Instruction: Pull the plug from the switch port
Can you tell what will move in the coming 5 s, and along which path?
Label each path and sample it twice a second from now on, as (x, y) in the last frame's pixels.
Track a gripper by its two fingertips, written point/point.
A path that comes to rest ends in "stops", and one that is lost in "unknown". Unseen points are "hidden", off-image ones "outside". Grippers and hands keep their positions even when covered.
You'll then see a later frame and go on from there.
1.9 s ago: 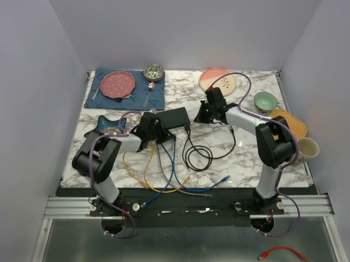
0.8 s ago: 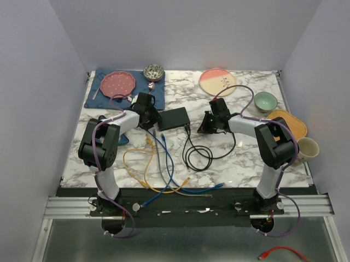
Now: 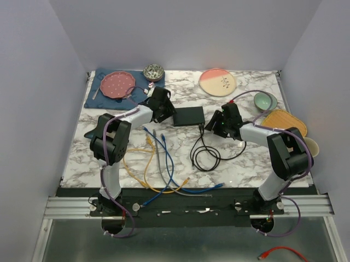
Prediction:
robot's left gripper: (167, 118)/(175, 113) (187, 108)/(192, 105) (191, 115)/(195, 112) (191, 116)/(194, 114) (190, 123)/(193, 120) (195, 123)/(198, 119) (194, 120)/(197, 117) (186, 118)/(189, 114) stops
robot's right gripper: (206, 127)/(215, 132) (205, 124)/(208, 127) (202, 124)/(204, 126) (202, 124)/(203, 125) (202, 125)/(203, 125) (203, 127)/(203, 128) (208, 132)/(208, 133) (213, 127)/(221, 133) (198, 127)/(202, 130) (198, 126)/(200, 128) (199, 125)/(200, 127)

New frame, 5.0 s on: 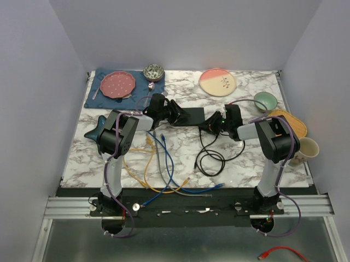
coiled black cable: (209, 157) (209, 157) (209, 158) (210, 159) (210, 160) (210, 162) (211, 162) (215, 163) (243, 170) stops
black power cord: (224, 147) (224, 149) (224, 153) (234, 161) (236, 163) (236, 165) (236, 165) (237, 165) (256, 172) stops
blue ethernet cable: (179, 165) (179, 165) (179, 165) (179, 165) (179, 165) (179, 165) (184, 166) (203, 170) (229, 172) stops
blue ethernet cable: (161, 172) (161, 172) (161, 172) (161, 172) (161, 172) (161, 172) (167, 172) (187, 168) (218, 171) (217, 170) (215, 168)
grey ethernet cable: (176, 170) (176, 170) (176, 170) (176, 170) (176, 170) (176, 170) (180, 170) (198, 172) (220, 170) stops
yellow ethernet cable: (161, 170) (161, 170) (161, 170) (161, 170) (161, 170) (161, 170) (166, 170) (188, 168) (218, 166) stops
yellow ethernet cable: (137, 162) (137, 162) (137, 162) (137, 162) (137, 162) (138, 163) (146, 164) (175, 157) (208, 152) (204, 152) (200, 151)
robot's left gripper: (187, 119)/(190, 115) (188, 122)/(191, 118) (194, 123)/(197, 119) (185, 119)/(188, 114) (173, 116)/(180, 110) (137, 130)/(150, 121) (142, 151)/(149, 148) (200, 150)/(201, 150) (245, 151)/(245, 151) (207, 115)/(213, 113) (171, 134)/(177, 131)
robot's right gripper: (199, 125)/(200, 127) (200, 126)/(200, 127) (200, 133)/(201, 134) (216, 133)/(218, 133) (218, 125)/(227, 129) (203, 145)/(212, 146) (206, 141)/(215, 141) (215, 132)/(224, 132) (225, 128)/(235, 128) (223, 130)/(233, 130) (192, 148)/(199, 147)

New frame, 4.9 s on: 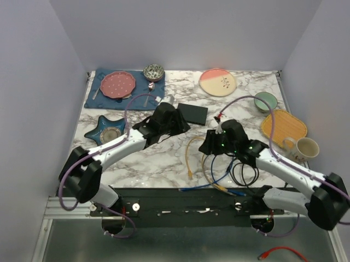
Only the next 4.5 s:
black network switch: (191, 114) (191, 114) (191, 114) (191, 114) (191, 114) (191, 114) (191, 114) (189, 116) (179, 126) (173, 133)
blue ethernet cable: (229, 171) (229, 170) (231, 170) (235, 170) stops
blue ethernet cable: (215, 169) (215, 167) (216, 166) (222, 165) stops
grey ethernet cable: (219, 169) (219, 168) (223, 167) (228, 166) stops
yellow ethernet cable: (216, 165) (215, 164) (221, 164) (227, 164) stops
yellow ethernet cable: (200, 151) (200, 151) (215, 153) (222, 153) stops
robot's left gripper: (183, 128)/(189, 127) (149, 145)/(155, 141) (150, 148)/(156, 145) (151, 144)/(158, 141) (153, 130)/(164, 123) (155, 123)/(163, 116) (165, 115)/(171, 109) (173, 116)/(173, 116) (162, 135)/(162, 135) (141, 128)/(153, 119)
robot's right gripper: (199, 149)/(206, 148) (174, 141)/(179, 141) (198, 149)/(203, 150) (217, 142)/(221, 144) (209, 113)/(215, 115) (219, 112)/(222, 114) (211, 115)/(213, 116) (205, 118)/(207, 119) (195, 133)/(196, 133) (197, 131)/(204, 133)

